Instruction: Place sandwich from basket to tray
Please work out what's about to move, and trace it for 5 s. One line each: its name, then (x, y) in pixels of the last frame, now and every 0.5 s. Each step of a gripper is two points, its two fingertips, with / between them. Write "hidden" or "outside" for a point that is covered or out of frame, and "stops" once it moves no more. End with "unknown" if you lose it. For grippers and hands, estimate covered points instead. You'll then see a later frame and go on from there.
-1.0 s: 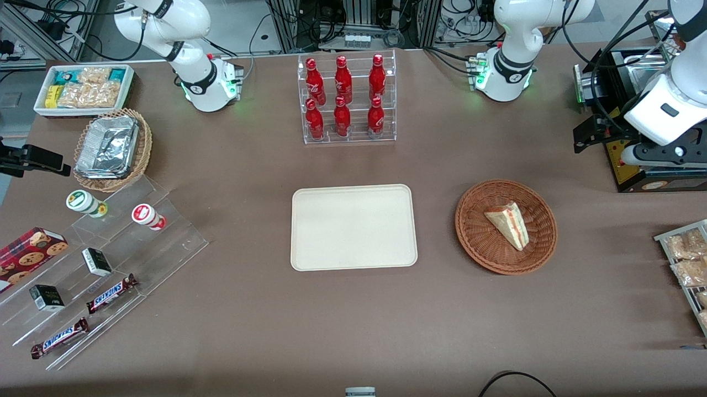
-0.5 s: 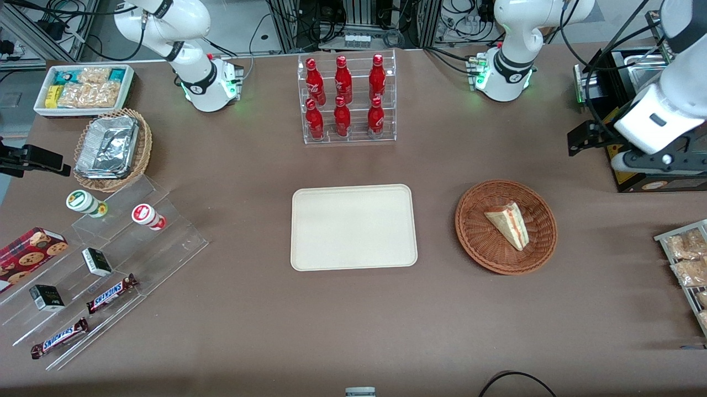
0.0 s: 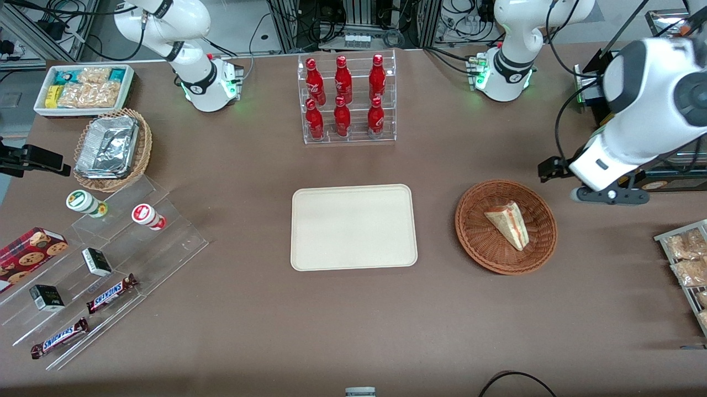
triangular sandwich: (508, 225) (508, 225) (508, 225) (508, 225) (508, 225) (508, 225) (511, 231) (474, 234) (412, 232) (370, 229) (357, 228)
gripper: (544, 179)/(583, 181) (527, 196)/(561, 197) (515, 209)/(543, 198) (508, 221)/(527, 200) (500, 225)/(517, 204) (501, 222)/(510, 210) (512, 218)/(517, 214) (471, 220)/(476, 218) (410, 217)/(416, 216) (362, 211)/(368, 210) (352, 217)/(357, 216)

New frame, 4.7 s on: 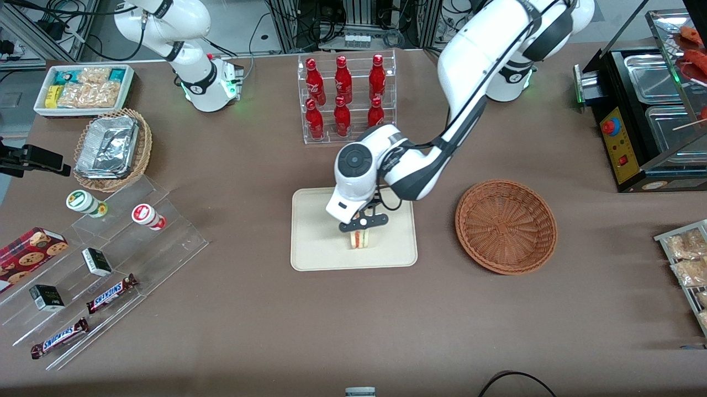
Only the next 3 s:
gripper: (356, 212)/(361, 211) (351, 218)/(356, 217) (343, 220)/(362, 214) (346, 212)/(377, 201) (394, 223)/(427, 210) (439, 226)/(474, 217) (495, 202)/(535, 199)

